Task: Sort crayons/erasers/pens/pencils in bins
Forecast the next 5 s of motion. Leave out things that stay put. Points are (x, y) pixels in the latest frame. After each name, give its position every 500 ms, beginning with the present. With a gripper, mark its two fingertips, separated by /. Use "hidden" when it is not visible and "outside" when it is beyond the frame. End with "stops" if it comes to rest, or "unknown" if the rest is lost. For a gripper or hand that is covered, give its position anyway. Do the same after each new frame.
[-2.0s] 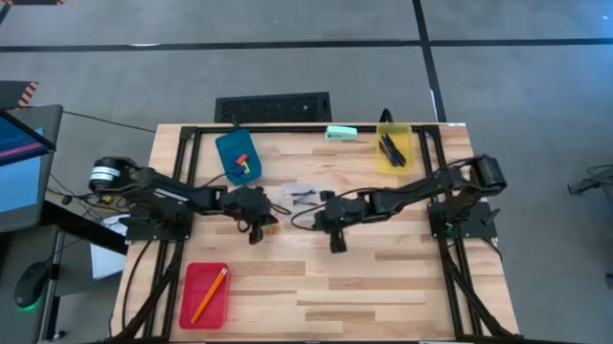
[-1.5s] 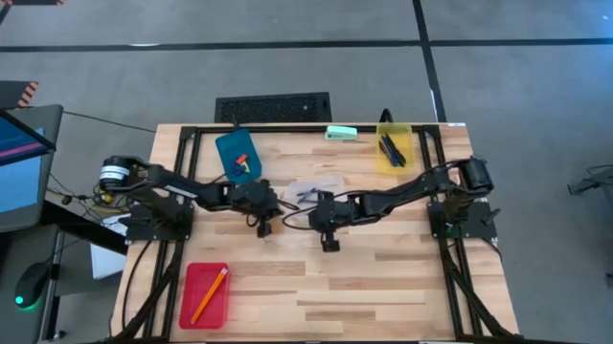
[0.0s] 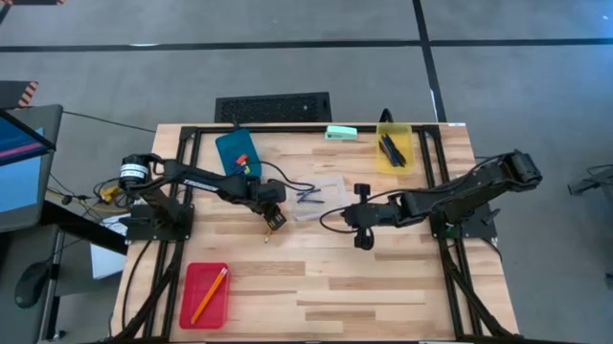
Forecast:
orange pencil: (271, 226) (265, 223) (255, 220) (248, 220) (249, 224) (250, 228) (258, 231) (265, 234) stops
robot's left gripper: (275, 207)/(278, 211) (268, 210)/(270, 215) (258, 216)/(258, 218) (258, 213)/(259, 220) (256, 220)/(256, 220) (258, 228)/(258, 228) (272, 232)/(272, 232) (278, 232)/(278, 232) stops
robot's right gripper: (341, 215)/(341, 215) (341, 215)/(341, 215) (341, 215)/(341, 215) (341, 215)/(341, 215) (341, 215)/(341, 215) (341, 215)/(341, 215) (328, 233)/(328, 225) (309, 241)/(307, 229) (294, 235)/(291, 226) (292, 228)/(290, 223) (292, 227)/(291, 226)

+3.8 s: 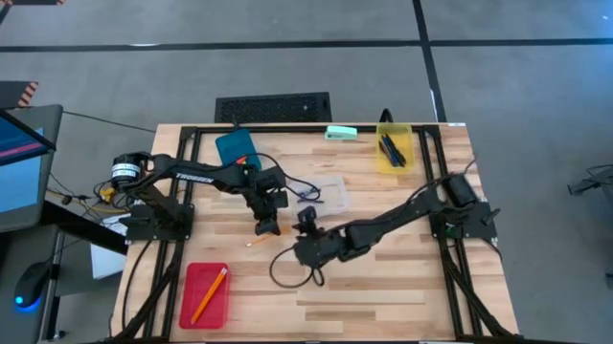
orange pencil: (269, 236) (269, 236) (269, 235) (269, 235) (286, 224) (295, 213) (293, 204) (291, 195) stops
robot's left gripper: (279, 233)/(279, 233) (280, 234)/(280, 234) (281, 234)/(281, 235) (282, 231)/(282, 234) (275, 209)/(275, 215) (270, 204)/(269, 209) (266, 195)/(265, 205) (262, 179)/(260, 192) (276, 178)/(274, 190) (284, 181)/(282, 194) (282, 189)/(282, 191)
robot's right gripper: (300, 236)/(297, 225) (292, 230)/(289, 223) (291, 227)/(291, 225) (291, 227)/(291, 225) (300, 224)/(299, 223) (322, 215)/(323, 214) (314, 218)/(315, 217) (301, 207)/(301, 205) (299, 199)/(299, 197) stops

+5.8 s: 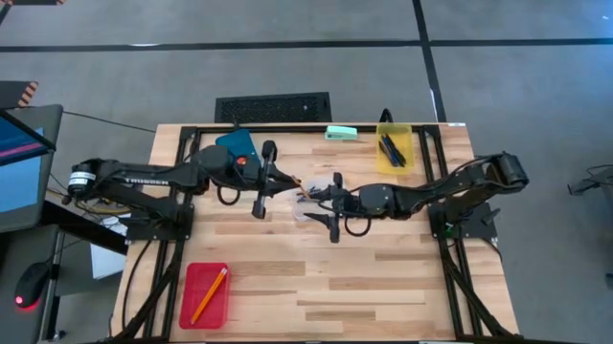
orange pencil: (298, 184) (266, 220) (235, 256) (203, 291) (200, 299) (198, 300) (201, 298) stops
robot's left gripper: (299, 181)/(299, 182) (289, 199)/(289, 199) (247, 243)/(247, 243) (220, 269)/(220, 269) (214, 279)/(214, 280) (212, 280)/(212, 280) (213, 279)/(215, 283) (239, 251)/(239, 252) (270, 207)/(270, 207) (274, 190)/(274, 190) (285, 204)/(285, 204)
robot's right gripper: (303, 213)/(305, 196) (322, 212)/(323, 206) (333, 210)/(333, 210) (334, 210)/(334, 210) (334, 209)/(334, 209) (334, 208)/(334, 208) (334, 208)/(334, 208) (332, 208)/(332, 207) (329, 198)/(329, 198) (346, 184)/(346, 184) (355, 188)/(355, 188)

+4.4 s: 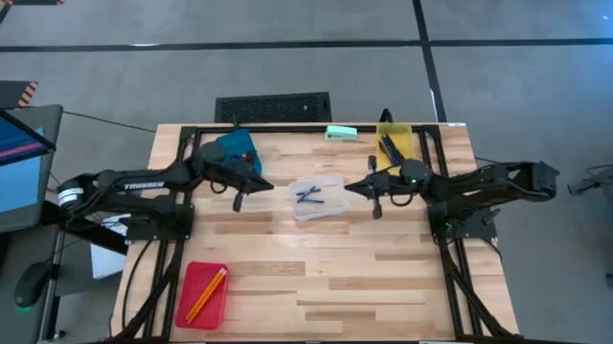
robot's left gripper: (273, 188)/(273, 188) (286, 204)/(286, 204) (286, 199)/(286, 199) (283, 195)/(283, 195) (269, 183)/(269, 183) (252, 178)/(252, 178) (235, 174)/(235, 174) (233, 168)/(233, 168) (235, 170)/(235, 170) stops
robot's right gripper: (342, 187)/(342, 187) (354, 185)/(354, 185) (348, 200)/(348, 200) (346, 208)/(346, 208) (360, 199)/(360, 199) (382, 184)/(382, 184) (386, 181)/(386, 181) (387, 177)/(387, 177) (387, 174)/(388, 173) (389, 169)/(389, 168) (389, 169)/(389, 168)

